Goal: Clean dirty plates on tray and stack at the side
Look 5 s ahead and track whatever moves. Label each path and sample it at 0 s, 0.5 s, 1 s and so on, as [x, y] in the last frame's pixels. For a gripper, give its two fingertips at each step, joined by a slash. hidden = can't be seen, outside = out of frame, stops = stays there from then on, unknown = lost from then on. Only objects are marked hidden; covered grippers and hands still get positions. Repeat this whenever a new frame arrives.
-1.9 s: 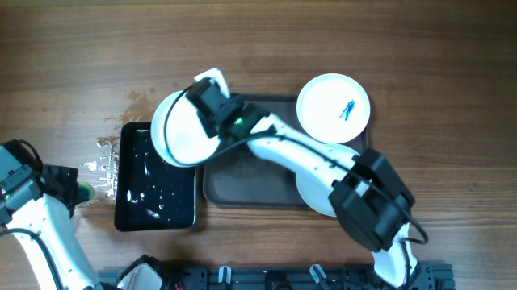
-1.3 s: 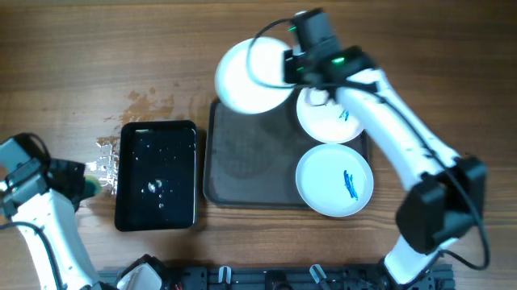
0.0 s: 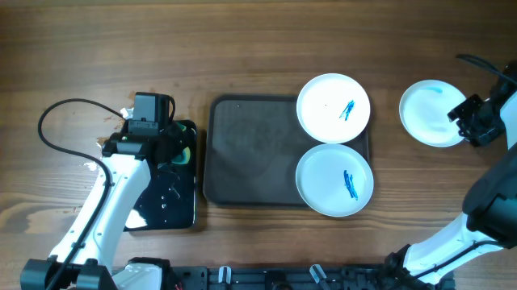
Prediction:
white plate: [333, 108] [333, 108] [333, 108] [333, 108] [329, 109] [319, 111] [309, 113] [271, 136] [256, 138] [258, 132] [256, 121]
pale plate with blue stain: [334, 180] [334, 180] [334, 180] [334, 180] [334, 180] [334, 181] [334, 181] [336, 191] stops
green and yellow sponge: [179, 145] [181, 145] [183, 145] [184, 146] [184, 146] [184, 146] [184, 146] [184, 146] [189, 139] [204, 128] [216, 126]
robot's left gripper: [172, 143]/[172, 143] [172, 142]/[172, 142] [177, 143]/[177, 143] [177, 143]/[177, 143] [177, 143]/[177, 143] [177, 143]/[177, 143] [177, 143]/[177, 143] [177, 143]/[177, 143] [177, 143]/[177, 143] [210, 129]/[210, 129] [215, 128]/[215, 128]
robot's right gripper: [452, 120]/[466, 136] [359, 81]/[379, 76] [309, 105]/[321, 87] [320, 76]/[346, 65] [350, 92]/[366, 87] [349, 95]/[355, 94] [337, 114]/[342, 113] [295, 121]/[295, 121] [285, 119]/[285, 119] [287, 118]/[287, 118] [287, 123]/[288, 123]

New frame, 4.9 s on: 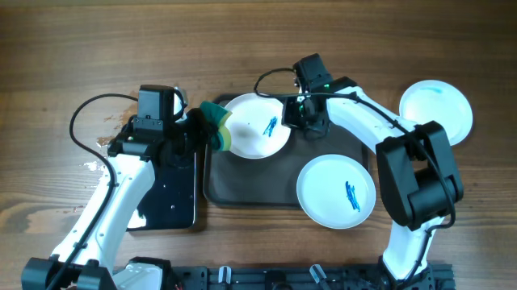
white plate: [255, 126] [259, 108] [259, 107] [259, 107] [255, 111] [253, 102] [258, 94] [259, 92] [257, 93] [253, 97] [259, 104]
pale plate with blue stain: [336, 191] [332, 180] stops
dark grey tray: [286, 151] [290, 136] stops
robot's right gripper: [288, 122]/[289, 122] [284, 118]/[294, 130] [275, 107]/[301, 104] [276, 106]/[291, 89] [286, 100]/[286, 99] [284, 120]/[284, 121] [272, 105]/[289, 124] [288, 93]/[320, 74] [276, 97]/[300, 83] [280, 89]/[288, 85] [283, 95]/[283, 95]

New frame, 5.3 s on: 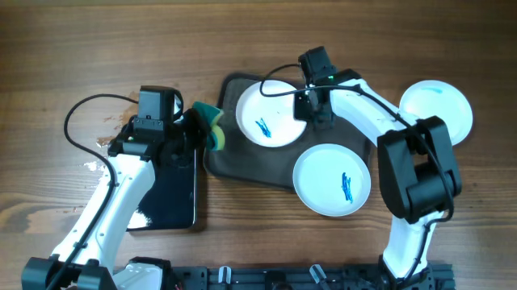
white plate: [271, 114] [268, 120] [251, 121] stops
green and yellow sponge: [210, 126] [218, 125] [247, 131] [248, 134] [248, 133] [248, 133] [247, 134] [247, 134] [247, 134] [246, 133] [253, 125]
robot's left gripper: [207, 128]/[207, 128] [216, 127]/[216, 127] [248, 117]/[248, 117] [241, 130]/[253, 120] [245, 122]/[254, 111] [242, 127]/[252, 116] [236, 123]/[260, 103] [228, 125]/[247, 108] [233, 131]/[247, 116] [238, 136]/[247, 124] [245, 130]/[245, 130]
robot's right gripper: [306, 114]/[306, 114] [302, 125]/[302, 125] [282, 129]/[282, 129] stops

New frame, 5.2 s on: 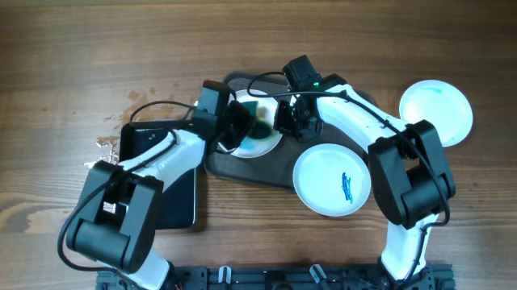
white plate: [250, 124] [249, 126] [245, 124] [246, 117] [249, 119] [244, 121] [243, 126] [251, 135] [247, 134] [244, 128] [259, 110]
green and yellow sponge: [255, 122] [256, 135] [237, 132] [233, 115] [253, 119] [253, 119] [232, 125] [258, 146] [253, 143] [227, 133] [196, 138]
robot's left gripper: [256, 122]/[256, 122] [254, 138]/[254, 138] [228, 139]/[228, 139] [222, 111]/[222, 111] [262, 117]/[263, 117] [247, 121]/[247, 121] [227, 127]/[227, 127] [271, 150]/[271, 150] [248, 153]/[248, 153] [229, 120]/[229, 120] [190, 129]/[190, 129]
robot's right gripper: [281, 131]/[281, 131] [281, 132]/[281, 132] [277, 133]/[277, 133] [276, 132]/[276, 132] [282, 133]/[282, 133] [279, 133]/[279, 133] [278, 134]/[278, 134] [284, 134]/[285, 134] [277, 136]/[277, 136] [278, 135]/[279, 135] [276, 109]/[276, 109]

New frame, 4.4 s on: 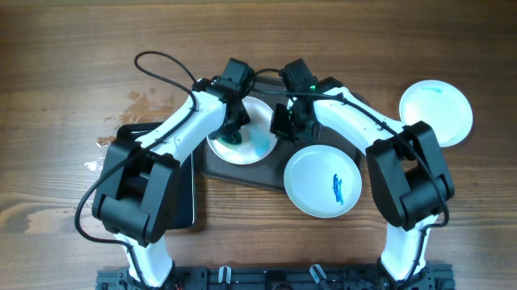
white plate: [242, 130] [257, 112] [283, 105] [280, 116] [270, 111] [279, 96] [289, 83] [286, 92] [374, 80] [432, 98] [436, 110]
green and yellow sponge: [231, 132] [200, 138] [175, 142] stops
robot's left gripper: [228, 126]/[228, 126] [198, 124]/[198, 124] [171, 130]/[171, 130] stops
robot's right gripper: [278, 135]/[278, 135] [276, 114]/[276, 114] [302, 74]/[302, 74] [300, 127]/[314, 131] [303, 118]/[303, 118] [311, 79]/[312, 79] [296, 64]/[296, 63] [295, 66]/[295, 66] [405, 87]/[405, 87] [464, 124]/[464, 124] [457, 124]/[477, 151]

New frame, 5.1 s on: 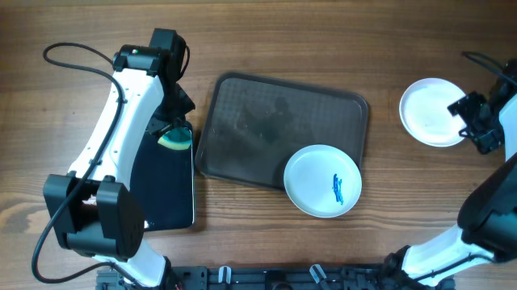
pale plate with blue stain: [322, 181] [322, 181] [322, 181] [317, 161] [310, 136] [304, 110] [307, 119] [309, 123] [309, 122] [304, 120] [281, 132]
robot's right gripper: [455, 115]/[477, 143] [322, 119]/[357, 127] [295, 181]/[327, 181] [275, 193]/[298, 186] [288, 187]/[288, 187] [286, 140]/[286, 139] [298, 163]/[303, 151] [281, 139]/[309, 115] [257, 123]/[283, 149] [284, 119]/[285, 147] [290, 145]/[290, 145]

